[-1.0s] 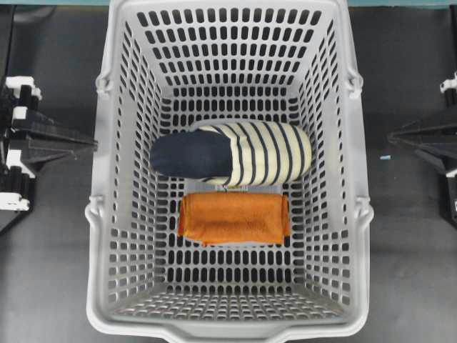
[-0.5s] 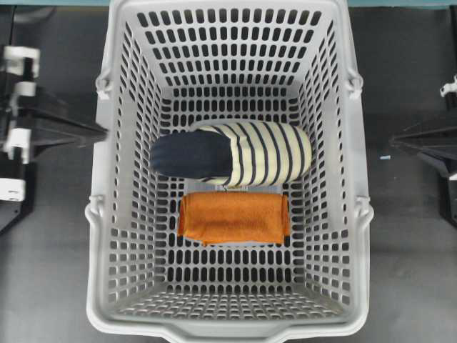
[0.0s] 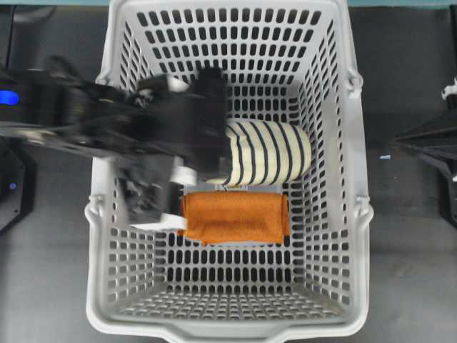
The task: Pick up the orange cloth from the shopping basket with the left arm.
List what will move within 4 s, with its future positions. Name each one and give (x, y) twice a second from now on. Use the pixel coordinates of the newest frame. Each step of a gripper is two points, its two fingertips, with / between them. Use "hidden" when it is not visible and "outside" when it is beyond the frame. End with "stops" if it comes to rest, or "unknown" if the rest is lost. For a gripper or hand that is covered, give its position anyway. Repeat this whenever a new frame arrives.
orange cloth: (234, 218) (234, 218) (234, 218) (234, 219) (233, 220) (225, 216) (236, 193) (236, 186) (236, 182)
left gripper: (179, 131)/(170, 197) (212, 142)/(207, 213) (228, 172)/(221, 239) (228, 183)/(221, 245) (225, 188)/(218, 245) (217, 206)/(215, 219) (214, 177)/(212, 189) (216, 170)/(213, 182) (216, 166)/(214, 179)
right gripper: (393, 139)/(393, 144) (401, 141)/(401, 145) (400, 143)/(400, 147) (398, 145)/(398, 149) (396, 146)/(396, 151) (395, 147)/(395, 151) (399, 146)/(399, 150) stops

